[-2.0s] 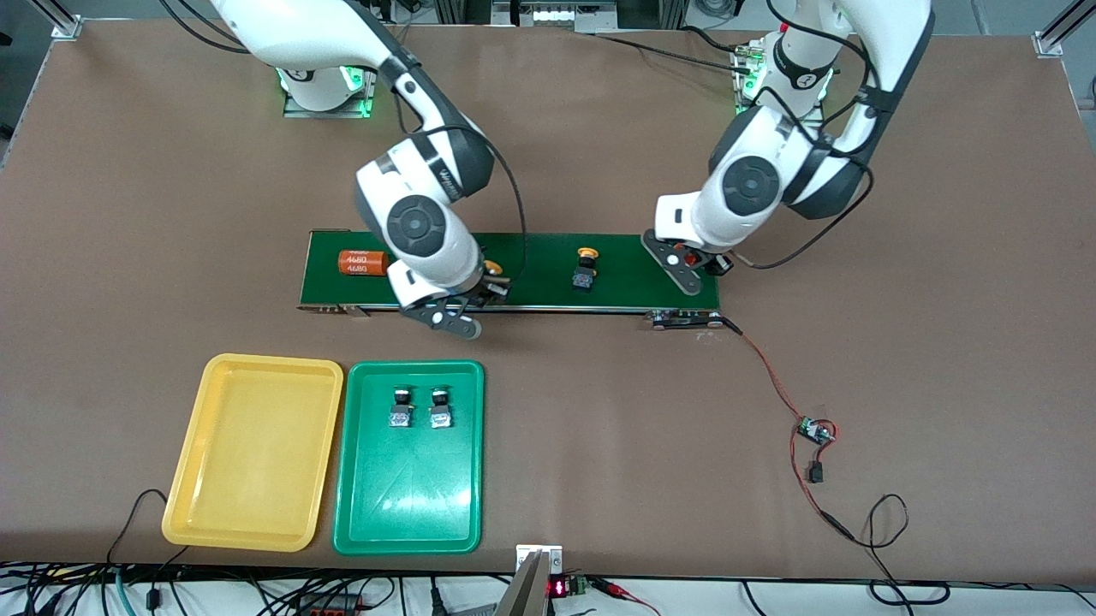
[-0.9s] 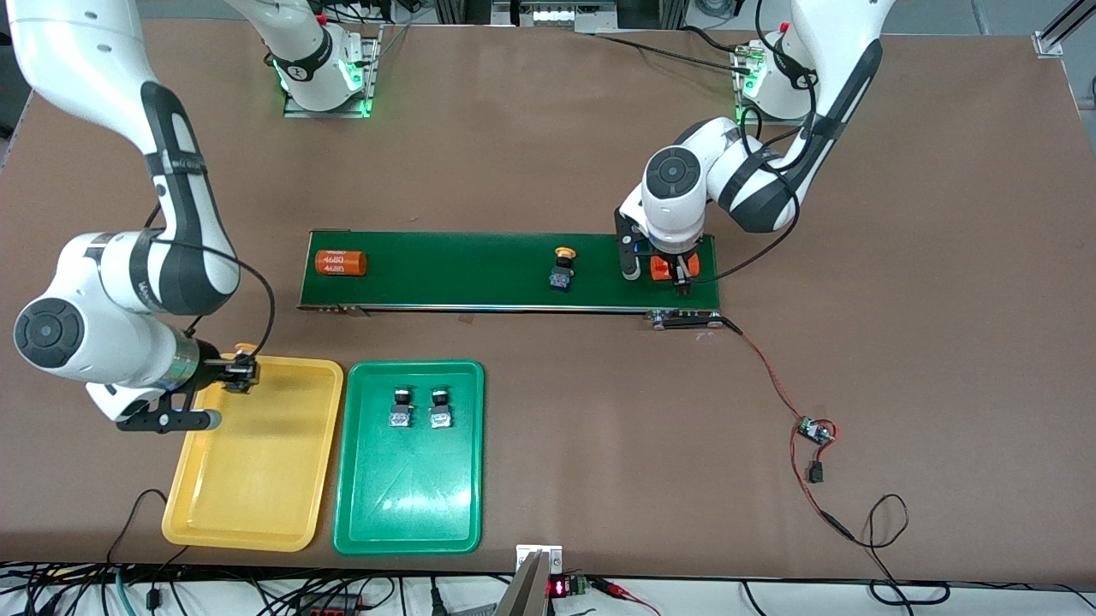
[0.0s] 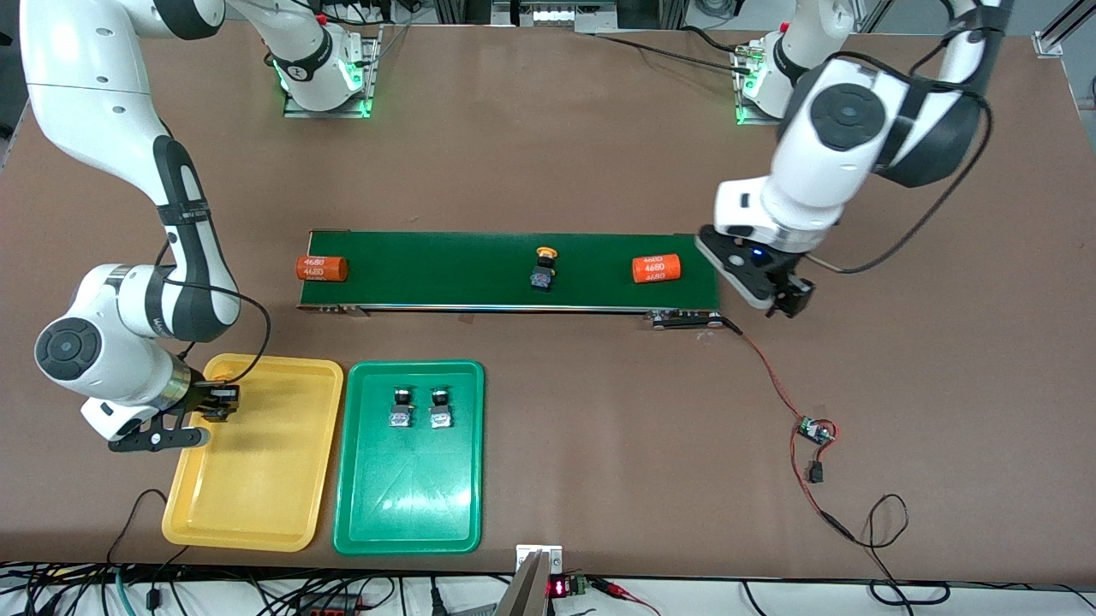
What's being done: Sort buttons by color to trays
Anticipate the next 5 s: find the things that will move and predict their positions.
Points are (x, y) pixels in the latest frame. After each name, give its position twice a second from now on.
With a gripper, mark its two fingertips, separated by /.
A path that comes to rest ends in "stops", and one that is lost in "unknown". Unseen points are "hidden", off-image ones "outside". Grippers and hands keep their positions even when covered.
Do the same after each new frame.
orange cylinder: (322, 269) (307, 280) (285, 289) (263, 297) (246, 306) (248, 314) stops
orange cylinder: (656, 269) (644, 267) (633, 267) (622, 267) (611, 267) (601, 267) (590, 267) (579, 267) (568, 267) (557, 267) (545, 267)
yellow-capped push button: (221, 397) (249, 404) stops
yellow-capped push button: (543, 269) (533, 269) (522, 269) (511, 269) (500, 269) (490, 269) (477, 267) (467, 267) (458, 268) (431, 277) (392, 290)
robot's left gripper: (729, 272)/(769, 313) (821, 293)/(881, 316) (903, 288)/(968, 282) (959, 257)/(1027, 248) (912, 259)/(978, 255) (927, 256)/(992, 253) (952, 257)/(1022, 254) (949, 235)/(1017, 230) (944, 238)/(1012, 234) (931, 239)/(999, 237) (933, 231)/(1000, 229)
robot's right gripper: (208, 409)/(231, 407) (196, 410)/(238, 407) (230, 381)/(274, 382) (322, 339)/(367, 348) (395, 310)/(440, 320) (413, 306)/(459, 316) (425, 295)/(470, 305) (429, 286)/(473, 296) (430, 286)/(467, 294) (433, 292)/(452, 297) (383, 316)/(403, 321)

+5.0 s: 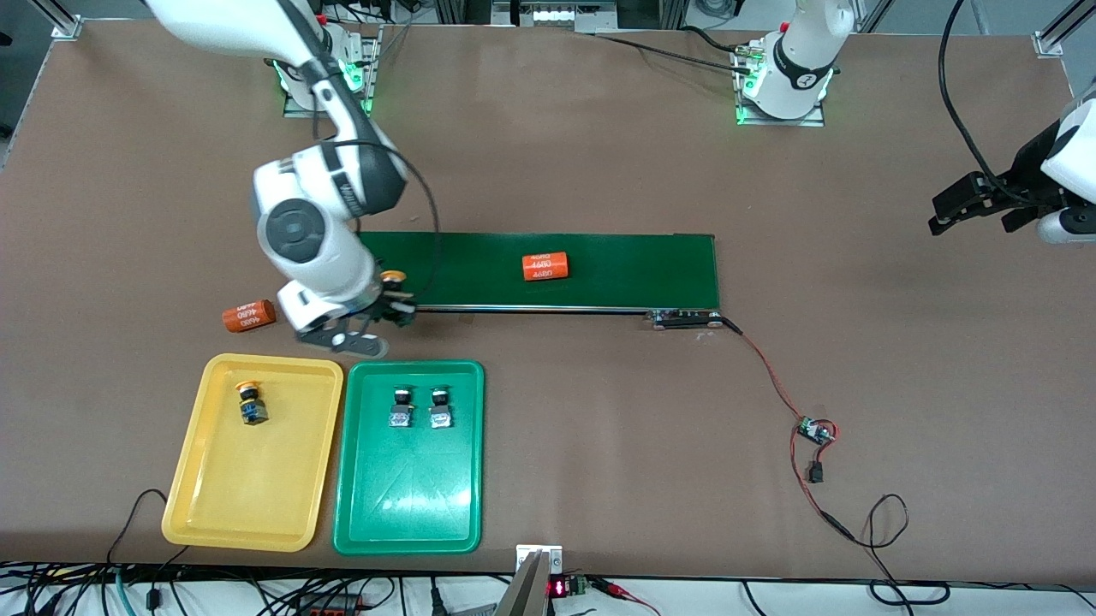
orange cylinder: (545, 267) (534, 265) (523, 265) (511, 265) (501, 265) (490, 265) (479, 265) (468, 265) (458, 265) (448, 265) (438, 265)
yellow-capped push button: (391, 291) (321, 328) (297, 361) (295, 388) (291, 396) stops
robot's left gripper: (933, 229)/(1000, 227) (937, 223)/(1004, 220) (943, 245)/(1009, 241) (939, 245)/(1007, 243) (933, 245)/(1002, 243) (935, 250)/(1005, 249) stops
robot's right gripper: (379, 318)/(399, 322) (313, 357)/(335, 358) (288, 388)/(310, 388) (289, 410)/(310, 410) (279, 419)/(300, 417) (272, 421)/(311, 419) (255, 407)/(305, 405) (187, 356)/(245, 356) (124, 294)/(188, 296) (102, 235)/(165, 234) (99, 199)/(163, 199)

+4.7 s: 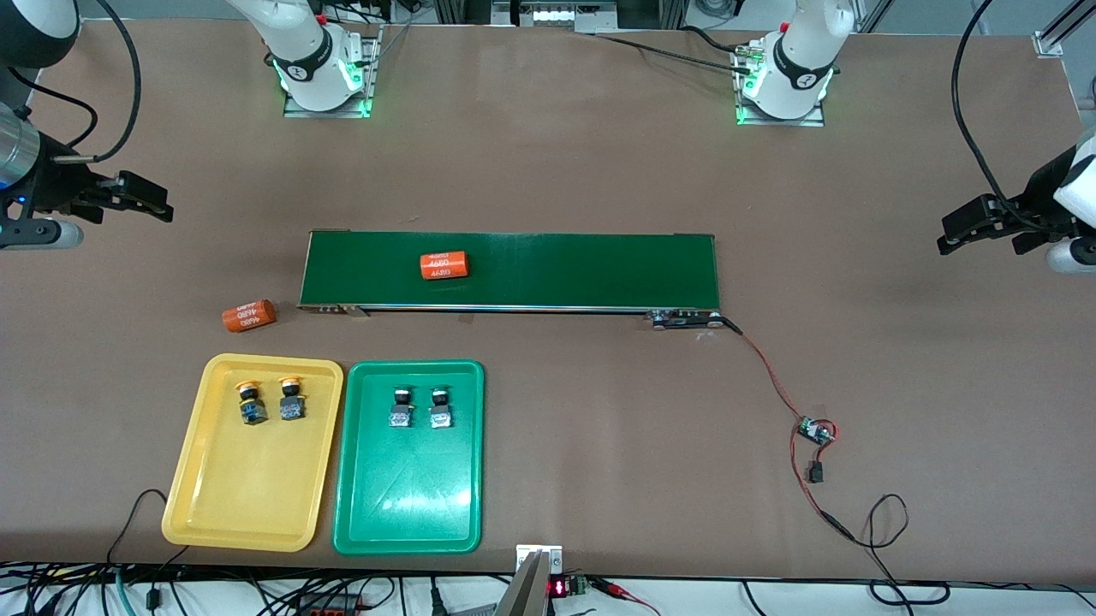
orange cylinder: (444, 265) (434, 265) (423, 265) (412, 265) (401, 265) (389, 265) (377, 265) (366, 264) (354, 264) (343, 264) (331, 264)
robot's right gripper: (104, 217)/(168, 215) (90, 196)/(155, 197) (86, 196)/(151, 197) (89, 199)/(154, 200) (89, 200)/(154, 201) (88, 204)/(154, 204) (86, 222)/(152, 222) stops

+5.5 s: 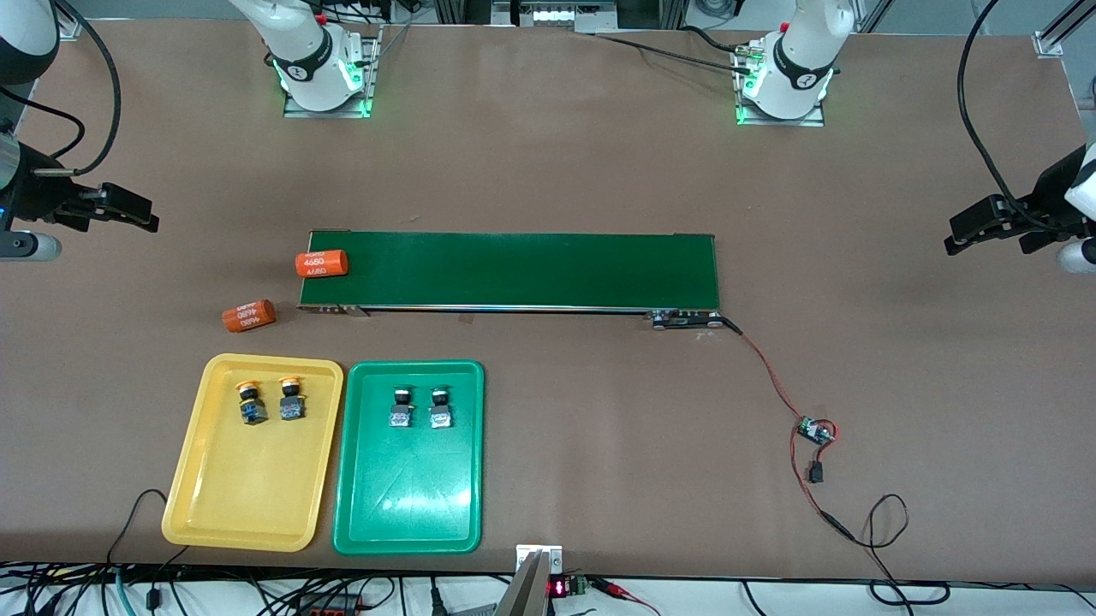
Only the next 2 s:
orange cylinder: (322, 264) (308, 264) (296, 275) (288, 317) (288, 317)

